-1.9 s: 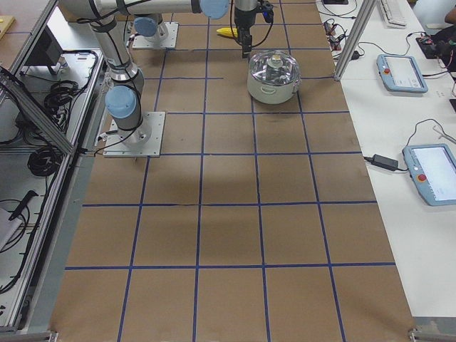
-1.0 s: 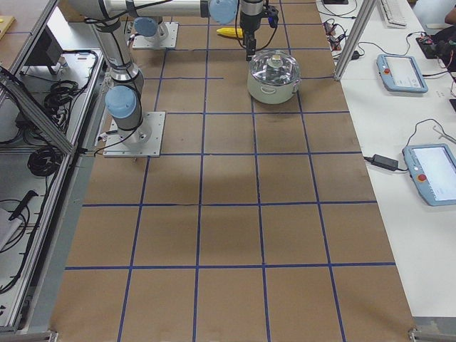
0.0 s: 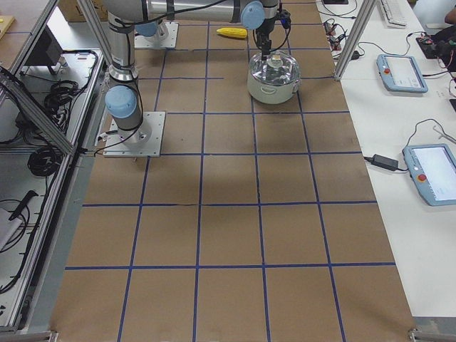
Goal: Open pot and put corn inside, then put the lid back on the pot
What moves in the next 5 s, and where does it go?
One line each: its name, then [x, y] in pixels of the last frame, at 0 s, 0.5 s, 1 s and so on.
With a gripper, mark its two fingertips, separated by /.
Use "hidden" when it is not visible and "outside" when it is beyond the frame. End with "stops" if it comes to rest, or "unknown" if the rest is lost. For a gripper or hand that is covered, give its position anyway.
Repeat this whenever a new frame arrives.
glass pot lid: [274, 68] [274, 68] [274, 68] [274, 68] [274, 68] [274, 68] [274, 68] [269, 67] [262, 67] [255, 67] [251, 71]
robot's left gripper: outside outside outside outside outside outside [238, 2]/[238, 10] [239, 14]/[238, 22] [237, 22]/[235, 30] [237, 28]/[235, 35] [238, 28]/[237, 31]
robot's right gripper: [259, 48]/[263, 60] [263, 51]/[268, 63] [269, 50]/[274, 62] [271, 53]/[275, 64] [272, 56]/[277, 66] [273, 57]/[278, 67] [273, 60]/[276, 66] [274, 55]/[277, 61] [271, 49]/[274, 55] [254, 57]/[257, 65] [251, 60]/[253, 68]

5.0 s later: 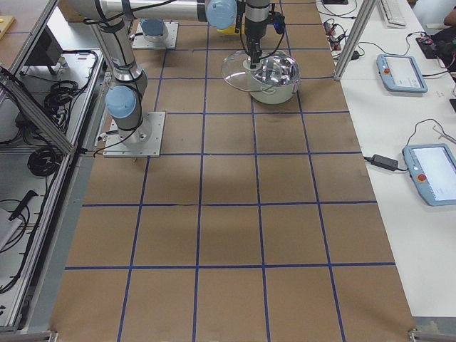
glass pot lid: [251, 71] [251, 71] [251, 72] [251, 76] [251, 79] [251, 82] [253, 82] [260, 74] [267, 66] [272, 60] [273, 62]
yellow corn cob: [232, 30] [240, 25] [253, 27] [274, 44] [275, 57] [274, 70] [274, 76] stops
robot's left gripper: [237, 28]/[237, 32] [247, 21]/[247, 24] [264, 24]/[264, 26] [276, 43]/[277, 45] [279, 56]/[280, 59] [276, 63]/[277, 70] [278, 54]/[280, 64] [278, 28]/[279, 37] outside/[264, 6] outside outside
robot's right gripper: [251, 61]/[253, 68] [251, 60]/[254, 68] [251, 62]/[254, 69] [251, 66]/[253, 73] [252, 71]/[253, 78] [252, 72]/[253, 80] [252, 72]/[253, 80] [254, 64]/[256, 71] [267, 50]/[270, 56] [272, 51]/[276, 56] [272, 54]/[276, 60]

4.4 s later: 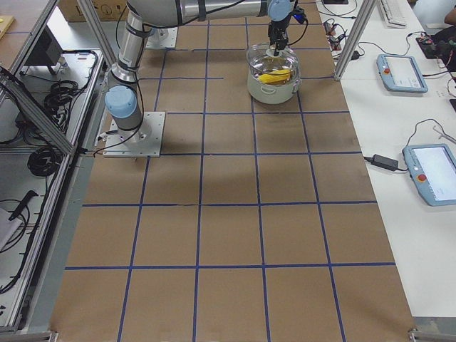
robot's right gripper: [271, 50]/[275, 56] [272, 54]/[276, 60] [272, 56]/[277, 62] [274, 57]/[278, 63] [274, 57]/[279, 63] [274, 57]/[279, 63] [275, 57]/[279, 63] [275, 57]/[279, 63] [276, 52]/[283, 62] [277, 51]/[284, 61] [271, 50]/[278, 62]

